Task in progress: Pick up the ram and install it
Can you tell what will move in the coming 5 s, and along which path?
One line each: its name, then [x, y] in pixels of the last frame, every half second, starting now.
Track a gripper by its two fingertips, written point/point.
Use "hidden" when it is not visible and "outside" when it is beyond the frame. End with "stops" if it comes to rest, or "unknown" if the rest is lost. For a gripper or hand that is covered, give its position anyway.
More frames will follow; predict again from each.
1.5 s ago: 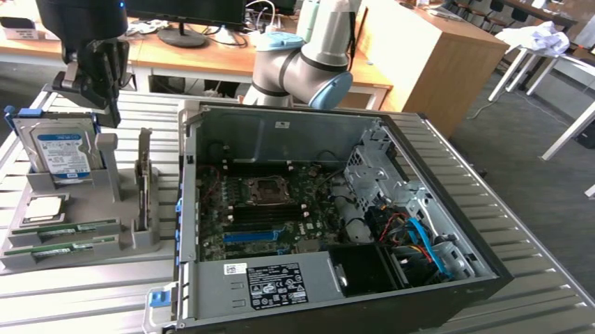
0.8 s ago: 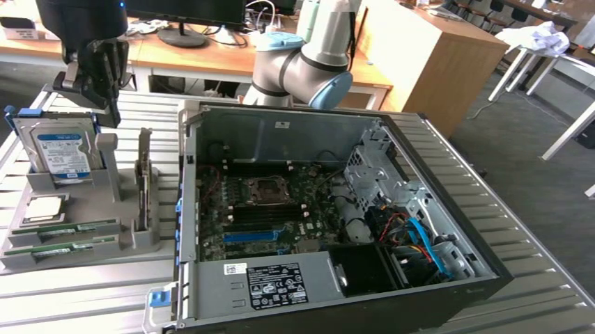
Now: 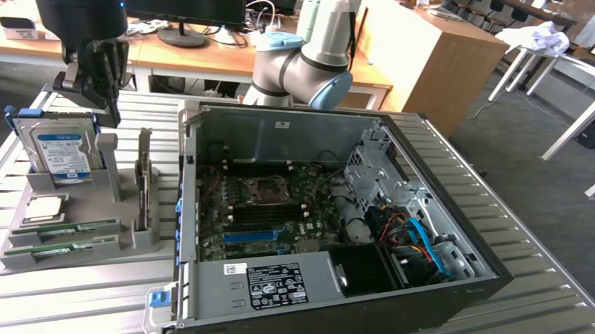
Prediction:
gripper: [110, 125]/[110, 126] [111, 124]/[109, 127] [115, 118]/[105, 132] [117, 113]/[101, 135] [118, 110]/[99, 136] [118, 110]/[99, 136] [115, 110]/[95, 137] [112, 111]/[92, 138] [111, 116]/[93, 139] [109, 121]/[96, 139] [109, 122]/[96, 140]

